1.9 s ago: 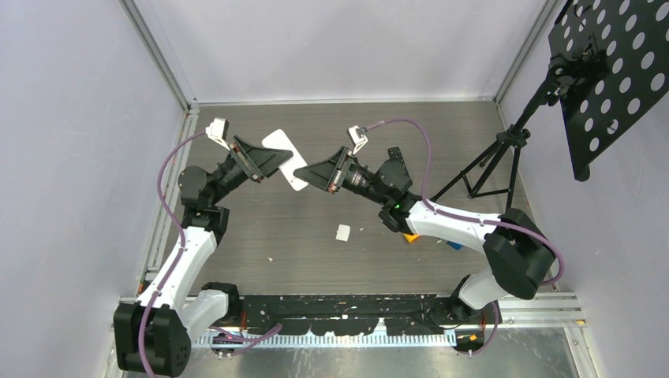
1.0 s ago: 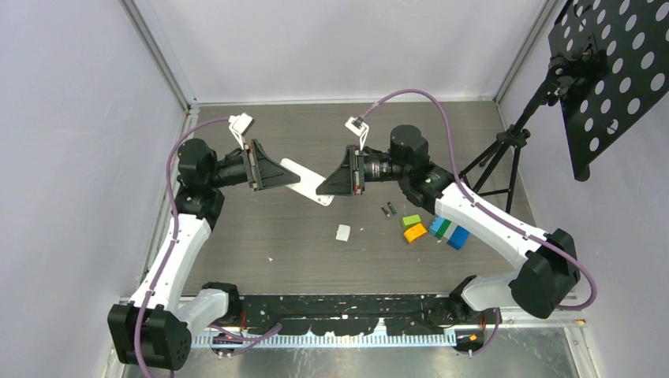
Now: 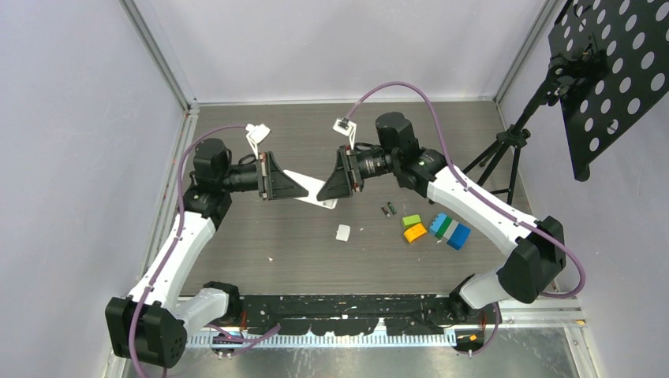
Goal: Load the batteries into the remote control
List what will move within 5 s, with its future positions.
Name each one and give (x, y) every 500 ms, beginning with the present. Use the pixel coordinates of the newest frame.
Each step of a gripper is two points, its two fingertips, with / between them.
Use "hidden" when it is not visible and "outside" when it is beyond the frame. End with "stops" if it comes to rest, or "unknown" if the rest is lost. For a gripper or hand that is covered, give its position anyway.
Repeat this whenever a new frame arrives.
white remote control: (308, 189) (301, 186) (294, 183) (293, 179) (296, 175) (299, 170) (299, 164) (298, 160) stops
small dark battery: (391, 208) (391, 208) (391, 208) (383, 200) (368, 184) (352, 168) (331, 159) (318, 154) stops
robot's left gripper: (308, 191)/(308, 191) (291, 182)/(294, 182) (293, 184)/(295, 184) (294, 184)/(297, 185) (296, 183)/(299, 184) (301, 177)/(303, 178) (298, 164)/(299, 164) stops
robot's right gripper: (318, 198)/(320, 193) (344, 187)/(361, 183) (389, 207)/(397, 206) (392, 210)/(399, 210) (394, 204)/(394, 203) (369, 166)/(370, 166) (325, 158)/(326, 158) (320, 151)/(321, 151) (319, 151)/(320, 150) (321, 152)/(322, 151) (314, 155)/(319, 153)

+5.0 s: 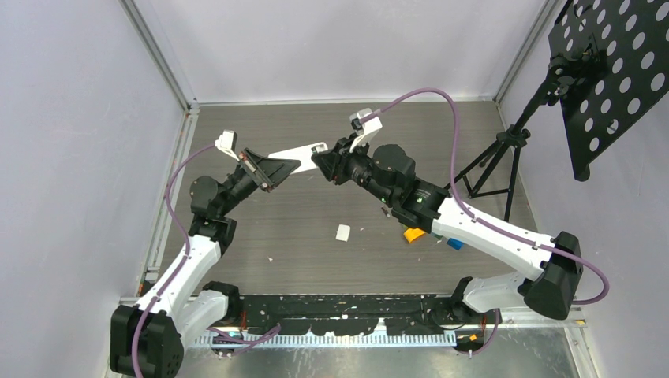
robot's right gripper: (314, 155)/(319, 153) (317, 153)/(321, 151) (316, 144)/(319, 144) (316, 142)/(319, 140) (315, 143)/(320, 141) (314, 145)/(321, 143) (314, 144)/(317, 143) (316, 138)/(319, 137) (316, 135)/(319, 135) (313, 136)/(316, 136) (311, 141)/(314, 140)

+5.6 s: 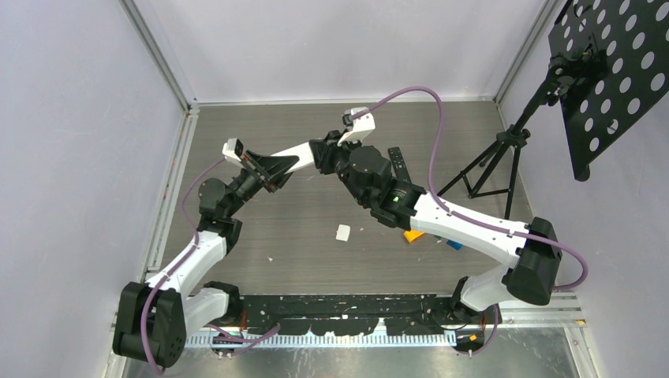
robot's right gripper: (313, 140)/(318, 140) (312, 140)/(320, 139) (331, 135)/(349, 139) (327, 148)/(341, 155) (336, 149)/(343, 151) (327, 154)/(337, 154) (324, 157)/(330, 157) (328, 157)/(333, 157) (331, 151)/(345, 160) (314, 146)/(322, 162) (312, 139)/(317, 157)

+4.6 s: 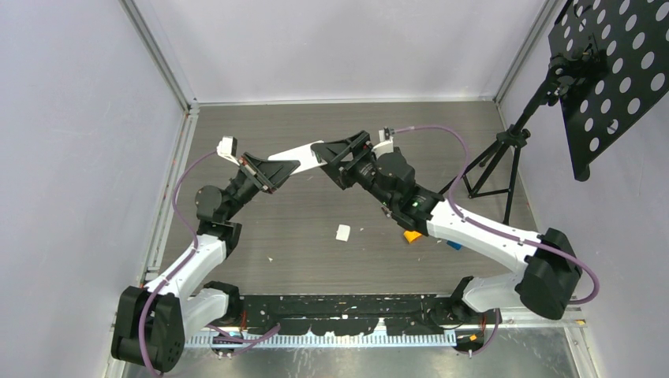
white remote control: (299, 159) (300, 159) (301, 160) (300, 159) (300, 158) (300, 159) (300, 159) (303, 166) (309, 181) stops
small dark battery: (317, 155) (318, 155) (318, 156) (318, 155) (319, 154) (319, 154) (319, 155) (322, 162) (328, 183) stops
robot's left gripper: (298, 161)/(298, 160) (299, 162)/(298, 161) (299, 163)/(299, 162) (299, 162)/(298, 161) (299, 161)/(299, 159) (300, 161)/(299, 160) (300, 161)/(299, 160) (303, 167)/(303, 167) (308, 181)/(308, 182) stops
robot's right gripper: (313, 146)/(320, 162) (312, 138)/(317, 156) (310, 137)/(314, 152) (309, 142)/(311, 149) (311, 132)/(315, 146) (316, 143)/(319, 147) (317, 146)/(318, 148) (332, 145)/(340, 152) (366, 175)/(382, 182) (384, 190)/(401, 195) (385, 212)/(395, 213)

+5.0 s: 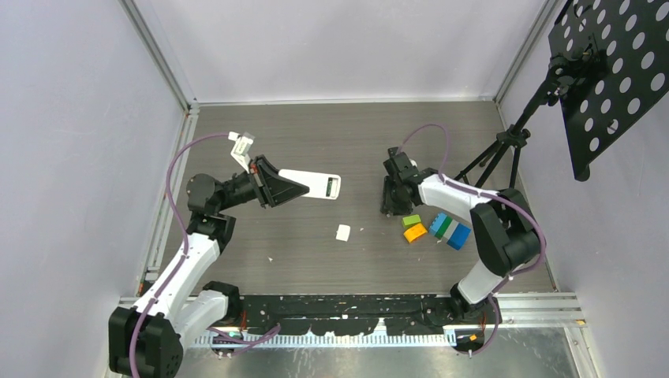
small dark battery: (386, 212) (386, 212) hidden (348, 180) (331, 185) (317, 184) (311, 171) hidden hidden hidden hidden
robot's right gripper: (384, 211)/(395, 213) (389, 209)/(393, 210) (381, 200)/(383, 200) (351, 183)/(352, 182) (334, 186)/(336, 184) (321, 190)/(322, 188) (312, 171)/(314, 169) (337, 181)/(340, 181) (330, 194)/(332, 194) stops

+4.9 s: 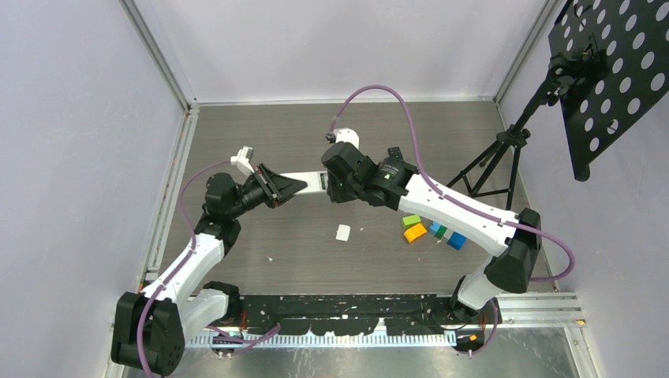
white remote control: (305, 183) (305, 183) (305, 183) (305, 181) (305, 171) (302, 163) stops
small dark battery: (323, 182) (323, 182) hidden (324, 176) (321, 166) (318, 157) (316, 155) (316, 154) (316, 154) (316, 155) hidden
robot's left gripper: (305, 185)/(306, 183) (305, 185)/(306, 183) (305, 185)/(306, 183) (305, 184)/(306, 182) (306, 174)/(305, 171) (301, 165)/(300, 161) stops
robot's right gripper: (331, 191)/(333, 191) (330, 189)/(333, 188) (326, 186)/(333, 184) (322, 184)/(344, 181) (334, 172)/(357, 178) (328, 157)/(344, 169) (323, 150)/(333, 161) (325, 147)/(330, 154) (321, 147)/(329, 158) (315, 143)/(327, 155) (309, 155)/(320, 163)

